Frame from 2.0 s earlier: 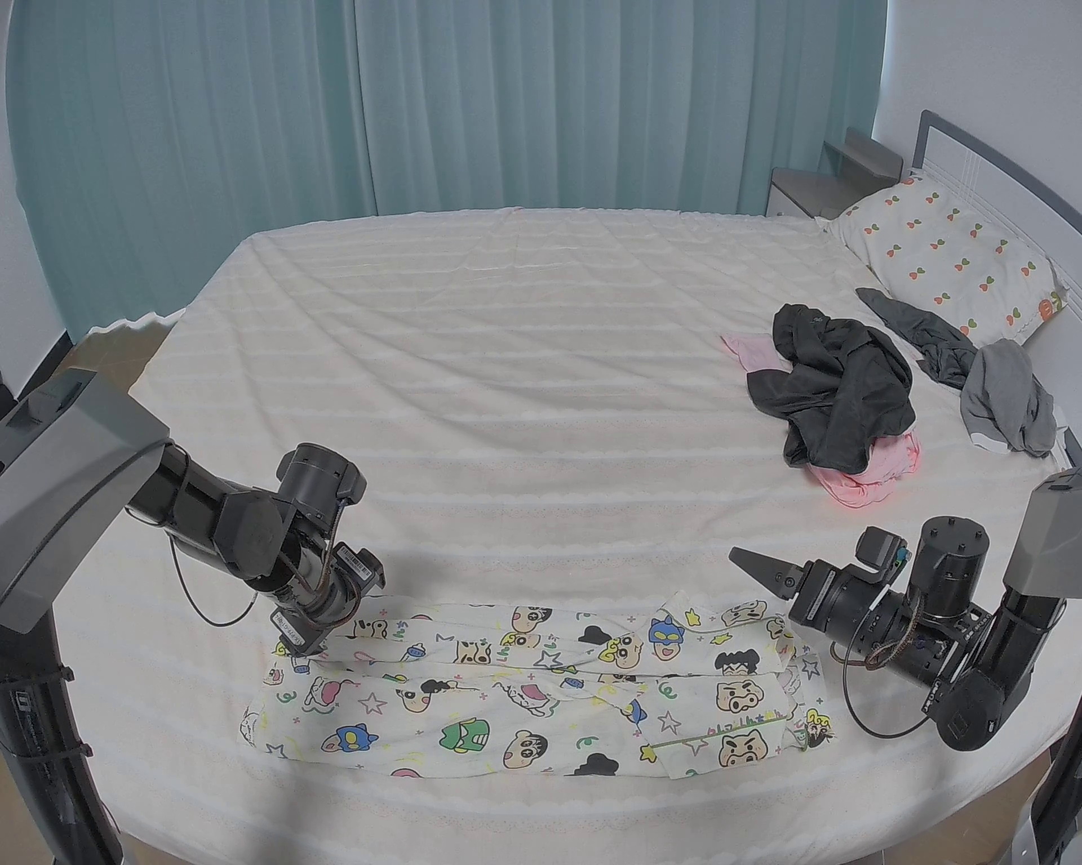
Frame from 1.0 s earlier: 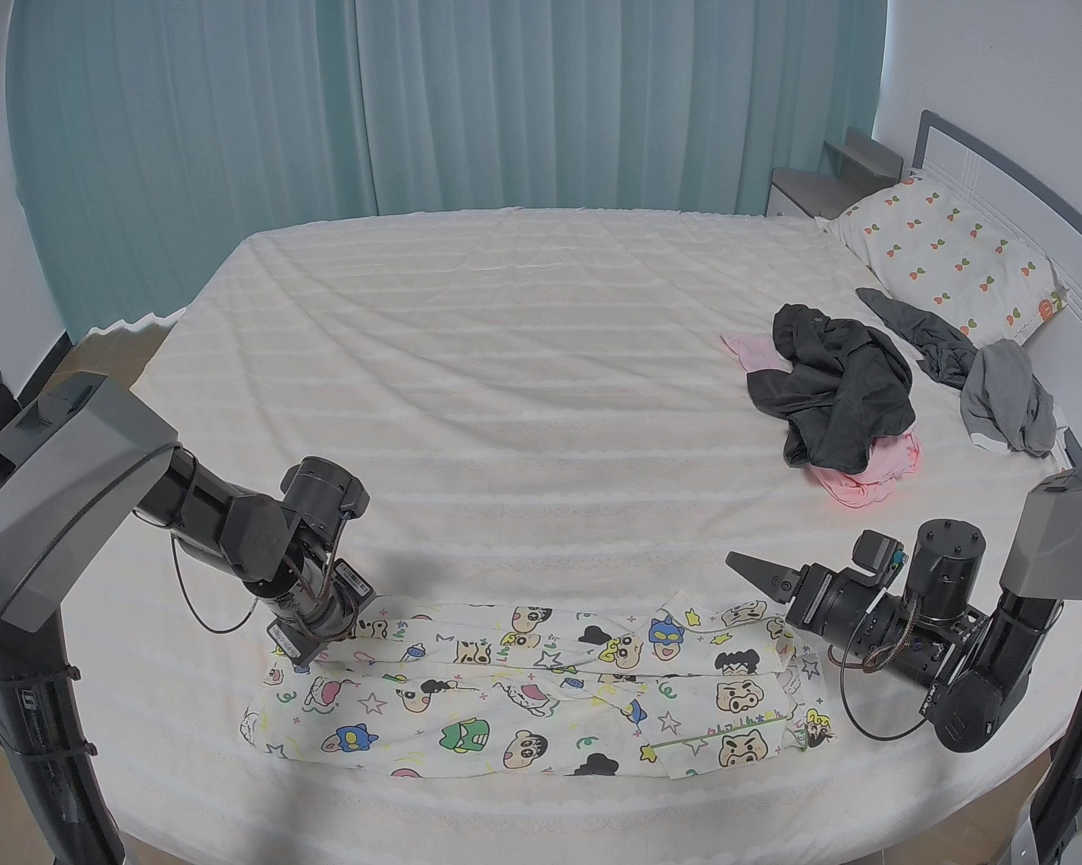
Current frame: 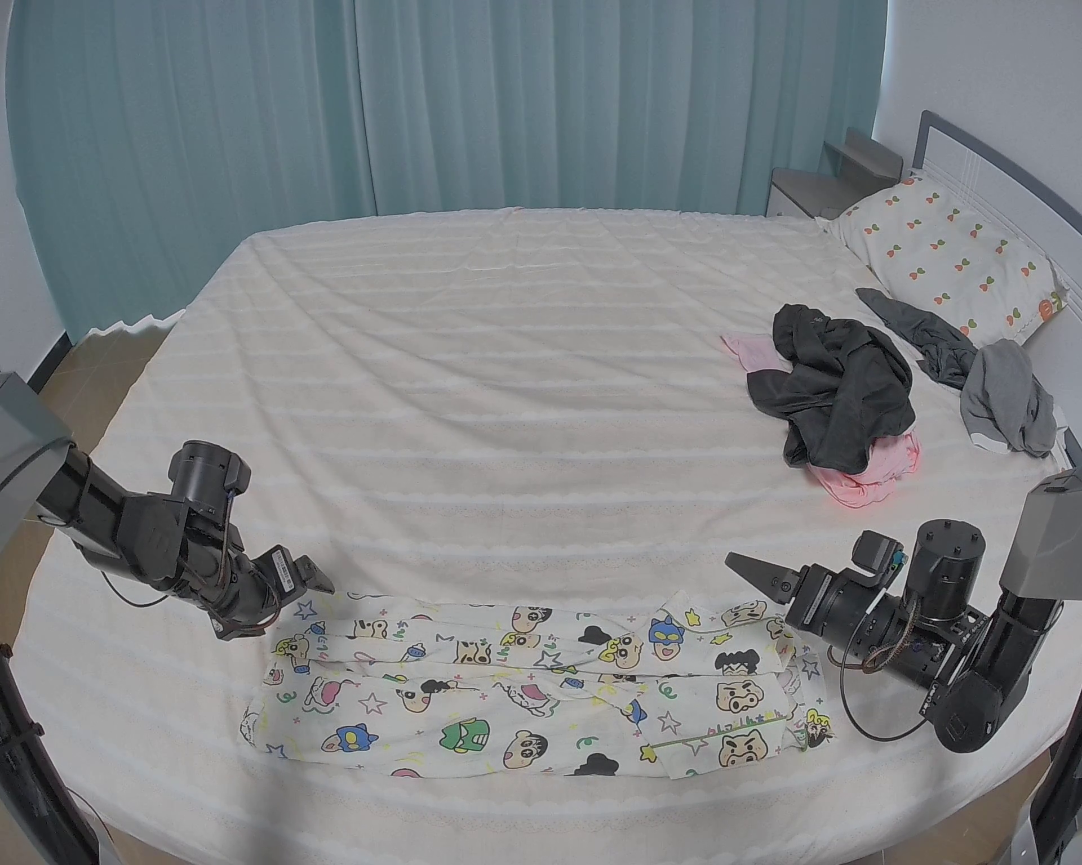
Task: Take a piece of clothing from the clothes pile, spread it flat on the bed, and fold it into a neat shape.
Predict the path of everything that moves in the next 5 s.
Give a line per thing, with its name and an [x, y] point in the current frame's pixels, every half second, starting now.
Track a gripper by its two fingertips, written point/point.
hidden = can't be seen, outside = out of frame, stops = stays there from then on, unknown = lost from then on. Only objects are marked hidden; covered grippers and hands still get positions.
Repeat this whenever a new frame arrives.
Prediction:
robot's left gripper: [264, 631]/[329, 592] [266, 638]/[328, 608] [284, 636]/[328, 614] [285, 620]/[288, 619] [267, 564]/[269, 562] [273, 574]/[275, 572] [255, 626]/[258, 625] [266, 672]/[268, 672] [248, 680]/[285, 646] [254, 653]/[271, 594] [253, 652]/[270, 593]
robot's right gripper: [732, 558]/[778, 578] [732, 558]/[779, 577] [731, 560]/[778, 580] [731, 560]/[778, 580] [731, 560]/[778, 580] [731, 560]/[778, 580] [731, 561]/[778, 580] [730, 563]/[777, 582] [735, 570]/[782, 591] [725, 589]/[780, 614] [733, 596]/[789, 622]

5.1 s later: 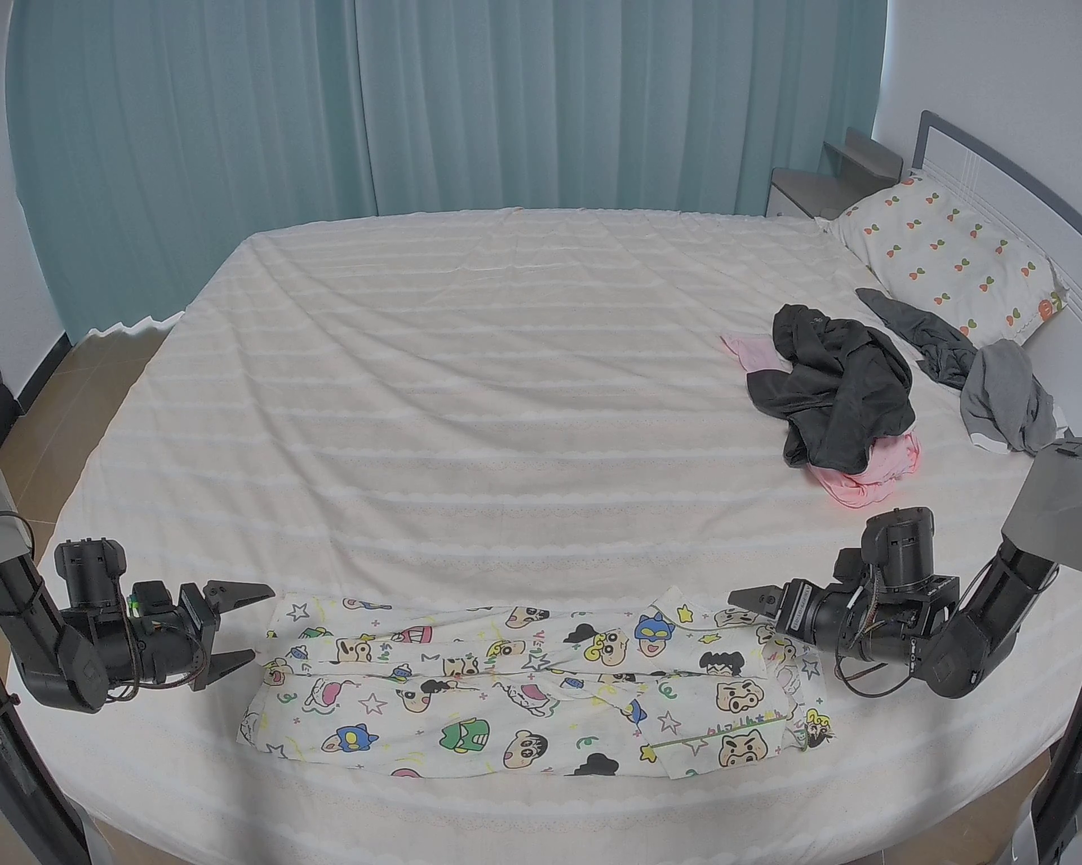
robot's right gripper: [732, 597]/[788, 623] [734, 611]/[750, 617] [735, 600]/[738, 600] [749, 603]/[751, 603] [762, 578]/[765, 579] [739, 591]/[796, 595] [684, 589]/[747, 592] [682, 662]/[744, 665] [688, 624]/[750, 628] [663, 583]/[729, 577] [643, 601]/[708, 591]

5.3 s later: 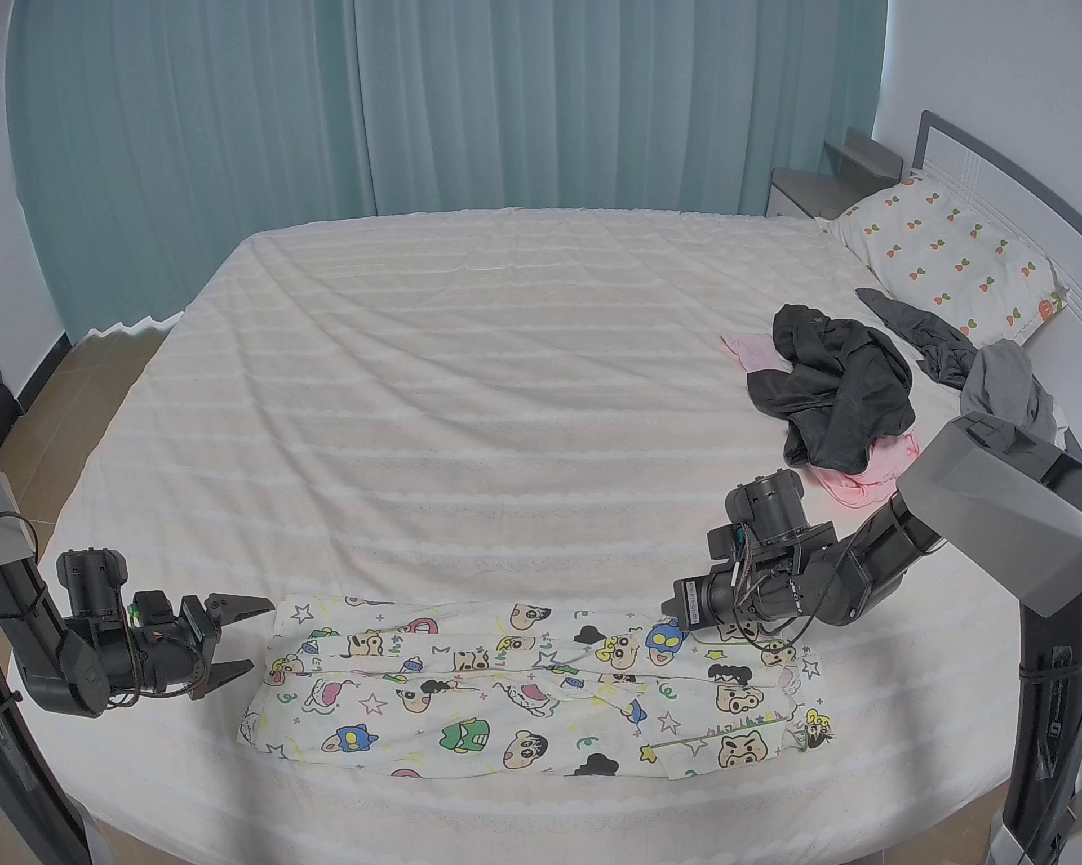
robot's left gripper: [251, 663]/[270, 607] [251, 663]/[270, 607] [251, 665]/[271, 611] [251, 666]/[272, 613] [251, 667]/[272, 613] [234, 649]/[261, 601] [242, 650]/[303, 632] [247, 638]/[312, 648] [264, 650]/[327, 658] [291, 667]/[316, 671] [282, 666]/[286, 666]
robot's right gripper: [662, 607]/[681, 604] [659, 606]/[662, 605] [630, 614]/[636, 612] [598, 594]/[673, 595] [667, 660]/[736, 664] [699, 627]/[765, 638] [803, 602]/[857, 616] [854, 580]/[901, 590] [858, 583]/[904, 591] [852, 592]/[899, 597] [852, 593]/[899, 598]

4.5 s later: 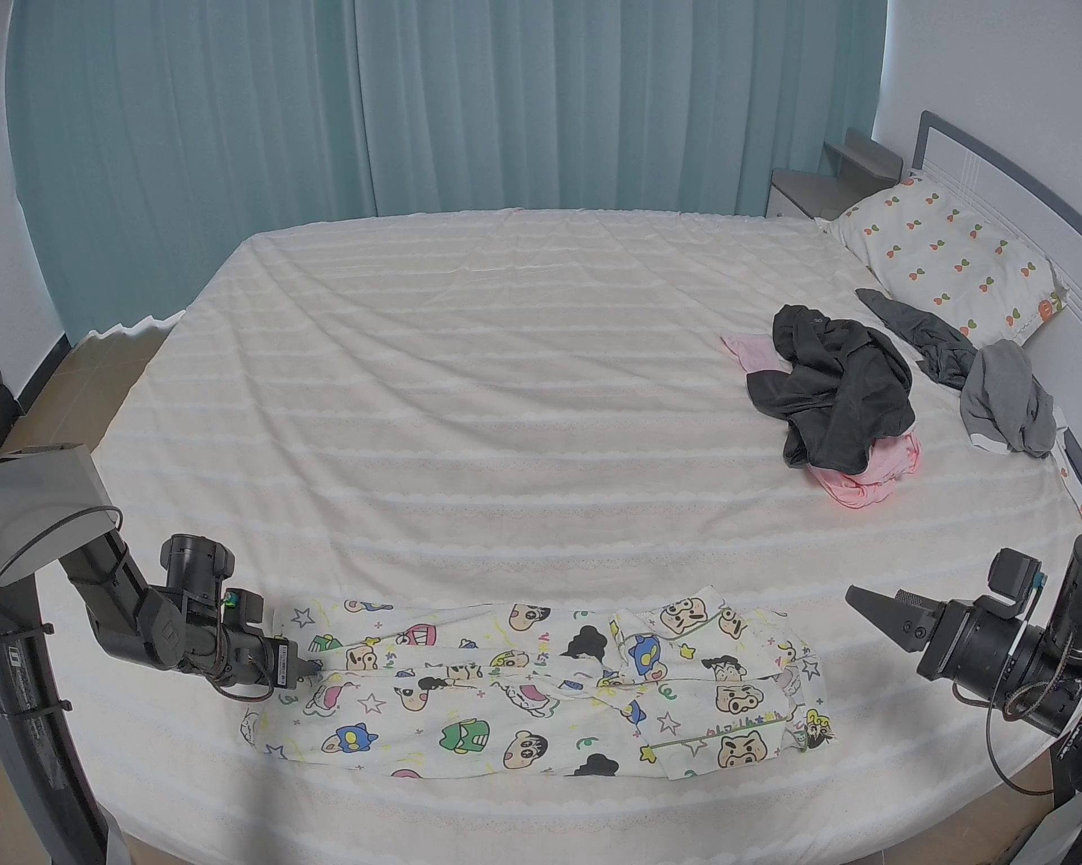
white cartoon-print shirt: [534, 686] [527, 688] [473, 684] [375, 676] [341, 666] [382, 666] [436, 669] [442, 670] [447, 670] [453, 671] [481, 659]
robot's left gripper: [291, 667]/[316, 671] [282, 666]/[286, 666] [219, 649]/[222, 649] [123, 607]/[125, 605] [108, 582]/[110, 580] [238, 570]/[243, 569] [453, 606]/[460, 604] [493, 608]/[528, 597] [445, 601]/[537, 563] [376, 640]/[457, 592] [371, 647]/[436, 583]
robot's right gripper: [852, 592]/[899, 597] [852, 593]/[899, 598] [853, 593]/[899, 598] [853, 593]/[899, 598] [856, 590]/[901, 595] [861, 584]/[905, 590] [865, 580]/[908, 586] [866, 579]/[909, 585] [864, 583]/[907, 587] [848, 608]/[893, 606] [800, 661]/[852, 650]

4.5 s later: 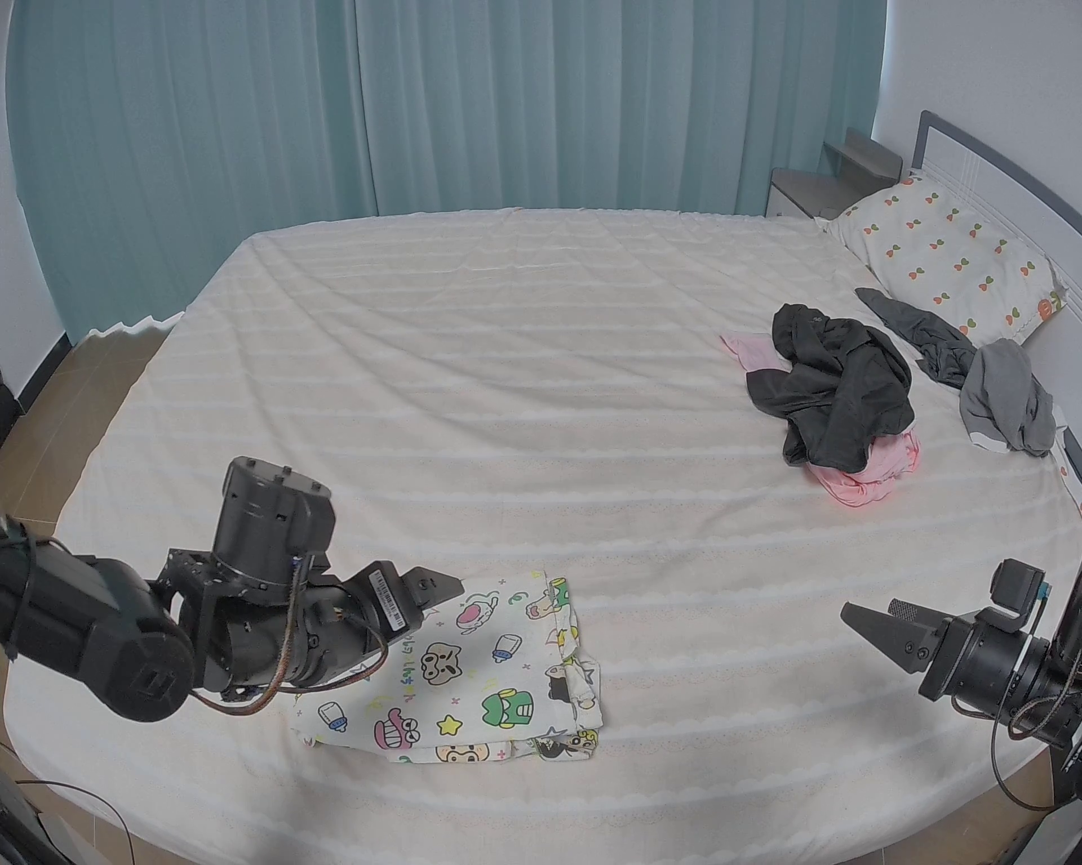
white cartoon-print shirt: [453, 671] [481, 659] [508, 648] [522, 648] [525, 653] stops
robot's left gripper: [376, 640]/[457, 592] [371, 647]/[436, 583] [347, 649]/[406, 583] [348, 649]/[405, 584] [350, 659]/[407, 596] [351, 662]/[408, 599] [353, 667]/[411, 606] [340, 665]/[409, 619] [329, 669]/[394, 648] [363, 674]/[422, 655] [396, 668]/[456, 645]
robot's right gripper: [848, 608]/[893, 606] [800, 661]/[852, 650] [695, 647]/[759, 644] [650, 665]/[717, 664] [647, 695]/[666, 694] [678, 710]/[681, 709] [685, 735]/[691, 734] [667, 679]/[733, 678] [633, 663]/[699, 667] [608, 664]/[672, 670] [586, 670]/[651, 674]

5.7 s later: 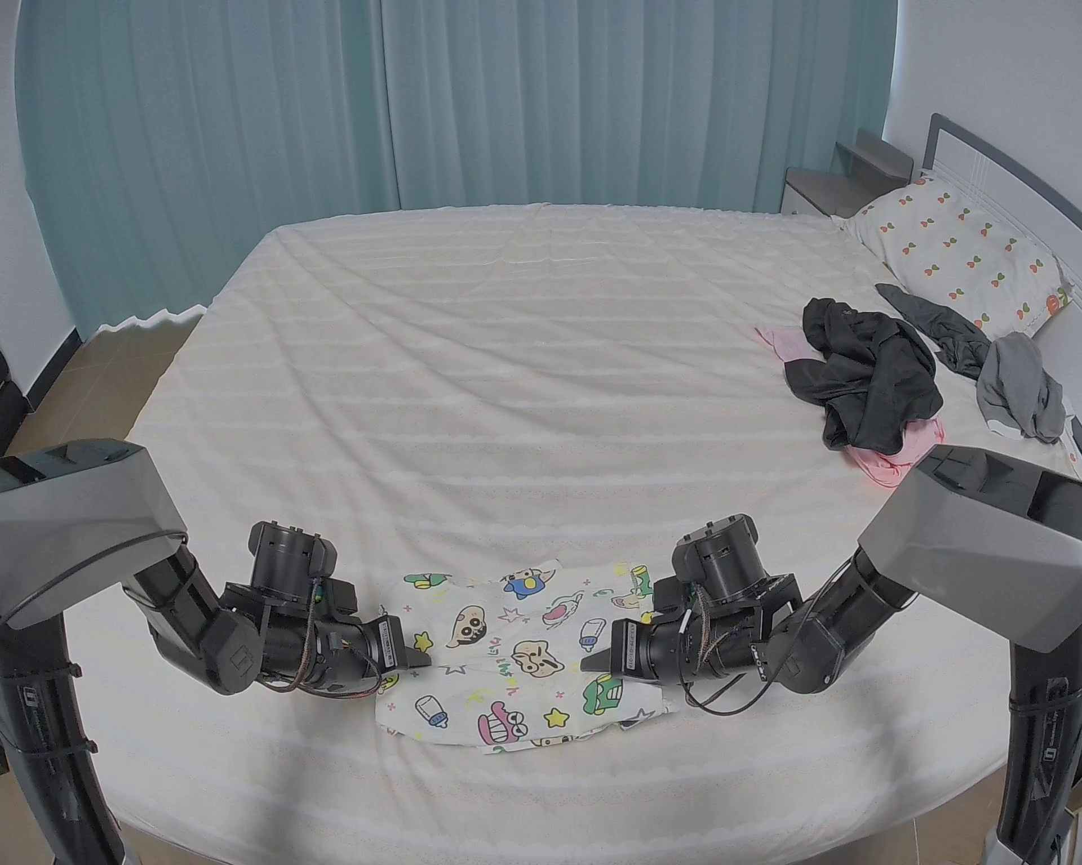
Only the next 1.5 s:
white cartoon-print shirt: [524, 655] [529, 655] [561, 642] [592, 630]
robot's left gripper: [421, 663]/[426, 661] [426, 654]/[431, 651] [464, 633]/[469, 631] [499, 615]/[505, 612]
robot's right gripper: [585, 664]/[591, 665] [593, 648]/[599, 649] [624, 627]/[629, 629] [658, 610]/[663, 612]

